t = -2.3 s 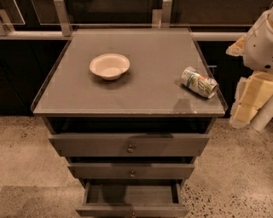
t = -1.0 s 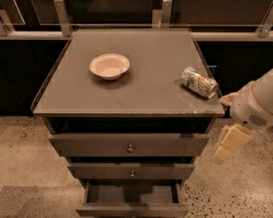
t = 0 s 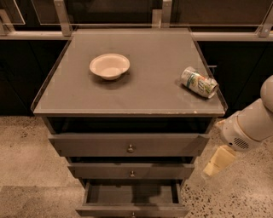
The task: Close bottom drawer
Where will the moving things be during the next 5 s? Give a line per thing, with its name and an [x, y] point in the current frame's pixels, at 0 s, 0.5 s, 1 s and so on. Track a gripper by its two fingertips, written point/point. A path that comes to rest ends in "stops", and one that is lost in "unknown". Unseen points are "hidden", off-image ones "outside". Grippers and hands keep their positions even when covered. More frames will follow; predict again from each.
robot gripper with yellow fingers: [205, 176]/[215, 125] [203, 180]/[216, 131] [189, 192]/[204, 151] [174, 199]/[188, 164] [170, 203]/[183, 169] [168, 208]/[182, 177] [165, 212]/[179, 182] [162, 215]/[178, 186] [161, 215]/[180, 189] [160, 213]/[178, 192] [161, 208]/[171, 196]

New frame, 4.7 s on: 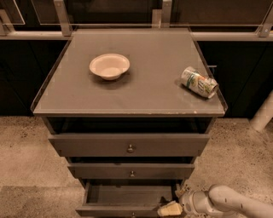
grey wooden drawer with metal knob: [133, 198] [133, 198] [133, 198] [133, 198] [133, 198] [133, 197] [133, 195] [133, 192] [133, 189] [133, 188] [133, 186]
robot gripper with yellow fingers: [159, 212]/[176, 192] [162, 206]/[169, 198] [161, 207]/[165, 202] [159, 210]/[162, 207] [157, 214]/[159, 212] [155, 215]/[157, 212] [153, 213]/[154, 210] [153, 210]/[155, 207] [154, 207]/[155, 204] [149, 205]/[151, 202] [145, 203]/[147, 200]

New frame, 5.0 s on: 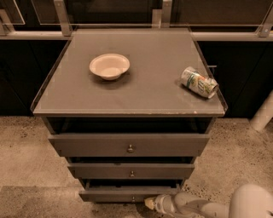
grey wooden drawer with metal knob: [133, 186] [133, 184] [133, 182] stops
robot gripper with yellow fingers: [145, 203]/[147, 200] [145, 201]/[146, 198] [143, 198]/[144, 196] [139, 195]/[140, 193] [138, 194]/[139, 192] [138, 194]/[139, 192] [140, 196]/[141, 194] [147, 196]/[148, 193] [154, 195]/[156, 193] [152, 197]/[158, 192] [145, 200]/[167, 188]

